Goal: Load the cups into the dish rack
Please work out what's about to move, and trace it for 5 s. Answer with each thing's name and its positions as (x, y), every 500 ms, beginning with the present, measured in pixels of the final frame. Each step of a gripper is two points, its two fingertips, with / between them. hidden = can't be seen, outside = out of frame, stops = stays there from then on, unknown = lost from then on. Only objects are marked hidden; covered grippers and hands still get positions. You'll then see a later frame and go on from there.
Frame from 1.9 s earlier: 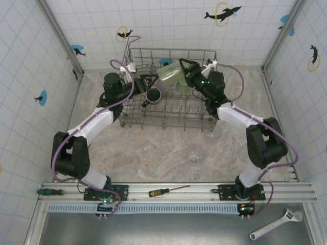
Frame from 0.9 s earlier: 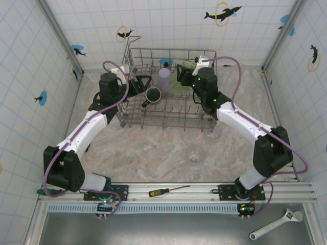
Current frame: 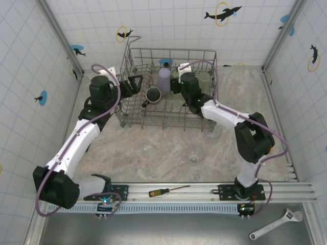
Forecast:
translucent green cup: (177, 88) (176, 92) (177, 98) stops
robot's left gripper: (128, 82)/(142, 77) (127, 86)/(141, 82) (126, 87)/(141, 82) (126, 89)/(141, 84) (126, 91)/(141, 86) (125, 94)/(140, 90) (122, 102)/(138, 99) (121, 116)/(138, 114) (131, 127)/(146, 126) (155, 142)/(171, 144) (176, 142)/(192, 147)
robot's right gripper: (172, 76)/(184, 74) (171, 80)/(183, 77) (169, 81)/(185, 78) (169, 79)/(186, 76) (170, 80)/(189, 78) (178, 85)/(196, 84) (186, 96)/(204, 96) (188, 100)/(207, 101) (189, 101)/(208, 101) (192, 102)/(211, 103) (200, 104)/(220, 105)

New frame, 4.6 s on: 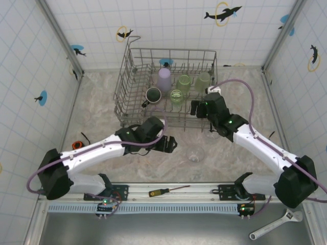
clear plastic cup: (195, 154) (195, 154) (195, 153) (195, 149) (198, 143) (202, 129) (198, 117) (190, 109) (182, 100) (174, 93) (174, 85)
robot's left gripper: (159, 142)/(176, 145) (177, 142)/(194, 147) (184, 150)/(191, 152) (188, 148)/(188, 148) (190, 140)/(191, 141) (194, 126)/(195, 126) (189, 114)/(190, 114) (184, 99)/(185, 99) (183, 93)/(183, 94) (163, 90)/(164, 90) (162, 85)/(163, 85)
robot's right gripper: (193, 102)/(212, 103) (202, 103)/(221, 105) (204, 104)/(224, 106) (204, 104)/(224, 106) (204, 104)/(223, 106) (205, 101)/(224, 104) (205, 96)/(224, 100) (203, 91)/(222, 94) (203, 87)/(222, 90) (203, 86)/(219, 90) (192, 84)/(202, 90)

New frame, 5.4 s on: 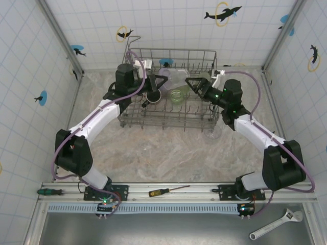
clear plastic cup: (174, 79) (176, 81) (176, 80) (175, 77) (172, 70) (162, 73) (149, 79) (139, 86) (133, 95) (129, 100) (128, 104)
robot's left gripper: (167, 79)/(167, 79) (170, 81)/(170, 81) (171, 81)/(171, 81) (167, 82)/(172, 82) (153, 77)/(165, 77) (132, 71)/(149, 68) (112, 71)/(130, 65) (111, 73)/(129, 68) (104, 75)/(121, 68) stops
robot's right gripper: (187, 79)/(193, 86) (181, 73)/(182, 80) (182, 69)/(180, 76) (181, 66)/(180, 72) (178, 56)/(179, 62) (166, 62)/(171, 66) (143, 74)/(151, 72) (128, 87)/(137, 81) (126, 96)/(134, 88) (123, 103)/(130, 95) (121, 105)/(127, 97)

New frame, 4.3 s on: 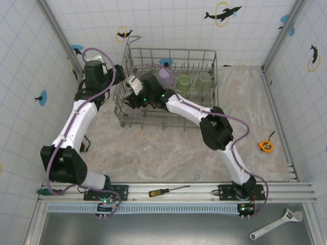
clear plastic cup: (130, 99) (128, 103) (127, 106) (126, 110) (127, 112) (127, 112) (127, 112) (127, 112) hidden (127, 112) (127, 112)
robot's left gripper: (105, 75)/(122, 68) (106, 76)/(122, 68) (106, 75)/(122, 68) (107, 75)/(123, 68) (107, 75)/(123, 68) (109, 76)/(124, 68) (110, 76)/(125, 68) (130, 74)/(147, 70) (157, 87)/(176, 88) (176, 102)/(196, 107) (196, 126)/(215, 133)
robot's right gripper: (123, 100)/(130, 92) (121, 104)/(128, 96) (119, 112)/(125, 103) (119, 112)/(127, 101) (119, 110)/(129, 98) (124, 105)/(136, 91) (141, 106)/(154, 93) (168, 97)/(185, 90) (198, 93)/(215, 94) (212, 97)/(229, 102) (219, 101)/(235, 108)

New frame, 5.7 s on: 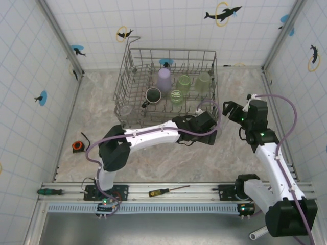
clear plastic cup: (212, 132) (212, 132) (212, 132) (213, 132) (213, 130) (214, 127) (217, 120) (215, 114) (206, 101) (189, 86) (164, 76)
robot's left gripper: (196, 133)/(214, 137) (197, 132)/(212, 135) (198, 129)/(207, 130) (203, 129)/(209, 130) (206, 130)/(207, 130) (205, 127)/(205, 128) (209, 118)/(210, 118) (207, 115)/(208, 115) (205, 98)/(205, 98) (180, 84)/(181, 84) (152, 79)/(153, 79)
robot's right gripper: (225, 103)/(240, 111) (226, 106)/(241, 114) (225, 106)/(240, 114) (225, 106)/(240, 114) (225, 106)/(239, 114) (225, 106)/(239, 114) (225, 106)/(239, 114) (226, 104)/(240, 112) (226, 102)/(240, 110) (218, 94)/(231, 102) (191, 87)/(202, 92)

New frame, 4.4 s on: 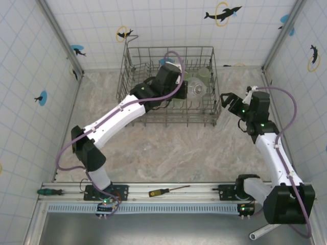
clear plastic cup: (195, 88) (165, 77) (157, 73) (159, 73) (159, 73) (159, 73) (159, 73) (157, 73) (153, 73) (146, 75) (139, 78)
robot's left gripper: (186, 87)/(186, 87) (156, 77)/(157, 77) (148, 76)/(148, 76) (150, 76)/(150, 76) (151, 77)/(151, 76) (150, 77)/(150, 77) (150, 78)/(150, 78) (145, 80)/(149, 75) (133, 78)/(143, 70) (120, 72)/(134, 65) (110, 78)/(127, 71)
robot's right gripper: (221, 95)/(235, 104) (196, 88)/(207, 93) (176, 79)/(185, 84) (169, 73)/(175, 81) (168, 66)/(170, 77) (163, 65)/(163, 77) (164, 64)/(162, 73) (162, 64)/(162, 72) (158, 59)/(163, 65) (148, 62)/(157, 64) (134, 72)/(143, 69)

